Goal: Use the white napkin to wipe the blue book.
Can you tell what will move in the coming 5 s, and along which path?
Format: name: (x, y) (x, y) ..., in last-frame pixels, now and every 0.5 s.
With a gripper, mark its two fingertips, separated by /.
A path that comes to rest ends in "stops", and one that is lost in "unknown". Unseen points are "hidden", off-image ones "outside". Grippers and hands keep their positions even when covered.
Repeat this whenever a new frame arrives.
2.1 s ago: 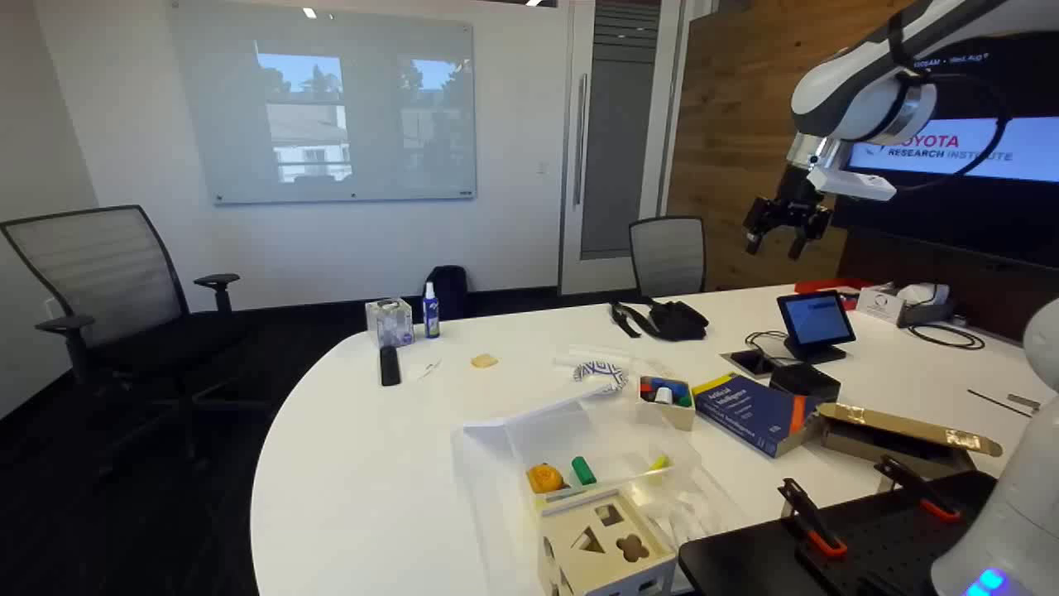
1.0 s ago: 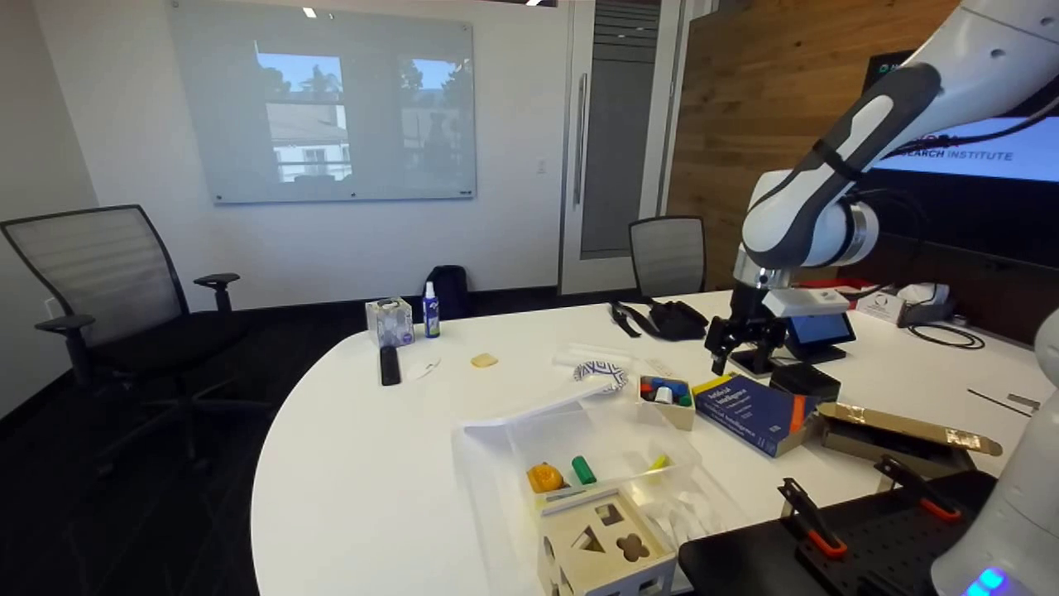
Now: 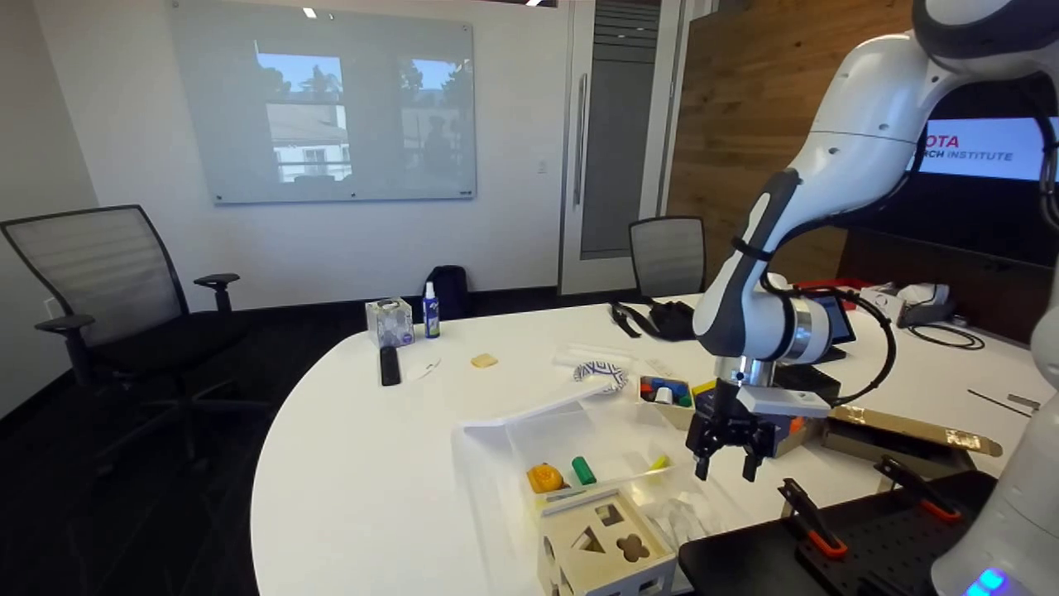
white napkin: (683, 528) (683, 528) (684, 528) (688, 530) (691, 531) (703, 499) (724, 428) (737, 391) (738, 391) (735, 400) (743, 400)
gripper: (746, 477)/(703, 477) (727, 501)/(686, 504) (697, 516)/(663, 526) (681, 527)/(667, 534) (675, 530)/(673, 531) (701, 510)/(699, 511) (724, 422)/(721, 423) (741, 379)/(738, 380) (746, 377)/(743, 378) (735, 390)/(732, 390) (749, 377)/(746, 377)

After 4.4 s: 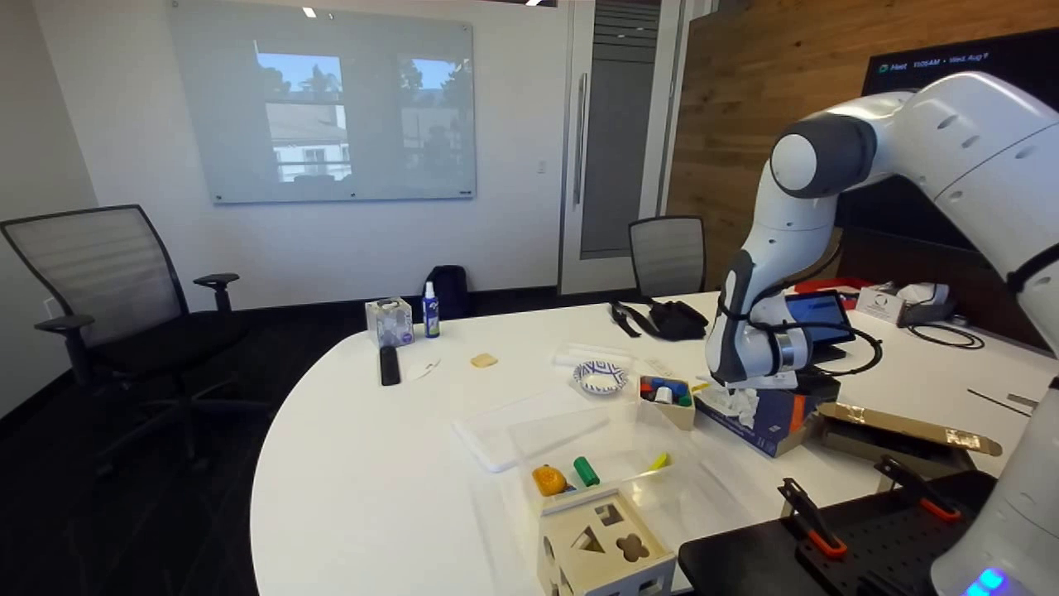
white napkin: (733, 401) (741, 400) (750, 399) (739, 399) (729, 401) (754, 406) (780, 410) (781, 413) (782, 416) (791, 424) (791, 429)
gripper: (736, 391)/(733, 391) (743, 379)/(740, 379) (760, 383)/(757, 383) (738, 395)/(736, 396) (714, 397)/(711, 397) (763, 400)/(760, 400) (779, 413)/(776, 413) (754, 415)/(751, 415) (777, 407)/(773, 407) (804, 415)/(801, 415) (804, 430)/(800, 430)

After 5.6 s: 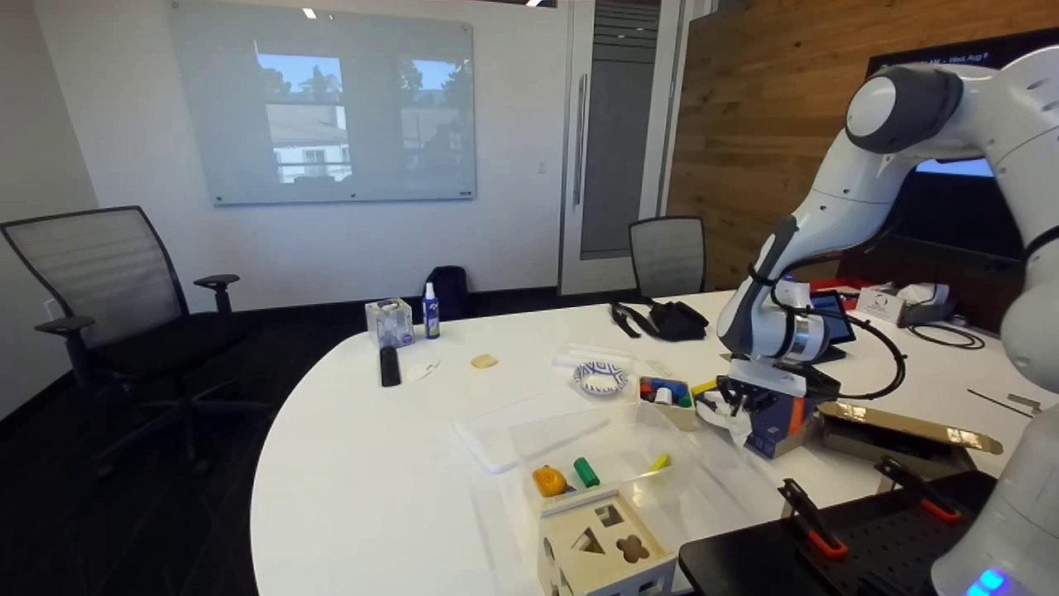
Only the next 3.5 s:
white napkin: (728, 419) (725, 429) (722, 439) (738, 476) (721, 490) (712, 504) (707, 505) (700, 505)
gripper: (739, 418)/(735, 417) (714, 406)/(711, 405) (714, 431)/(711, 430) (736, 473)/(732, 472) (719, 484)/(715, 483) (732, 496)/(702, 489) (733, 470)/(690, 461) (742, 405)/(705, 407)

